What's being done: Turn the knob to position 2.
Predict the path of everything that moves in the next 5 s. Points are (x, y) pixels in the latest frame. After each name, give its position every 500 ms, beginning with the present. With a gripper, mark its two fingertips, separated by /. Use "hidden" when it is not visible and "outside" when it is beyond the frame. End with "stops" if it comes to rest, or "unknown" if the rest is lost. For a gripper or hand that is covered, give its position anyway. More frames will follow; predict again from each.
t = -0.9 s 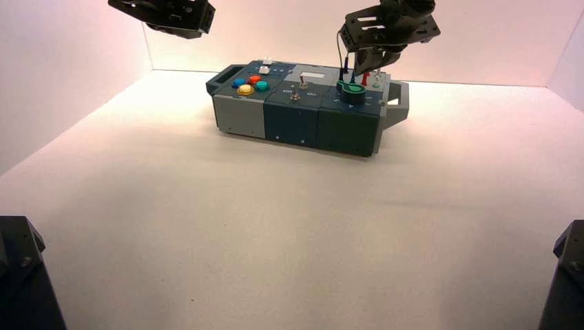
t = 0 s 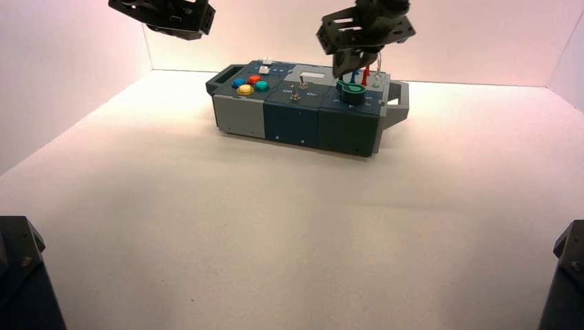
robot's right gripper: (337, 71)/(337, 71) (326, 82)/(326, 82) (333, 81)/(333, 81) (338, 83)/(338, 83) (347, 81)/(347, 81) (352, 79)/(353, 79) (356, 79)/(356, 79) (359, 73)/(359, 73) (360, 76)/(360, 76) stops

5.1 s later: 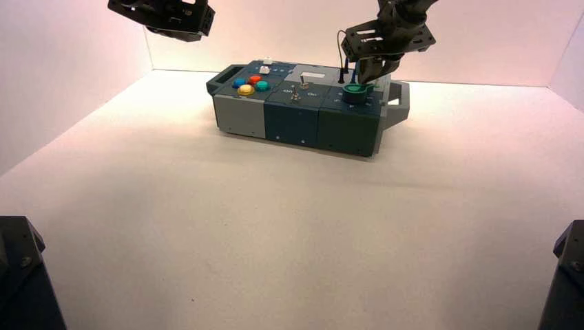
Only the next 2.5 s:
robot's right gripper: (362, 79)/(363, 79) (364, 80)/(364, 79) (364, 79)/(364, 79) (363, 76)/(363, 76) (371, 53)/(371, 53) (411, 45)/(412, 45)

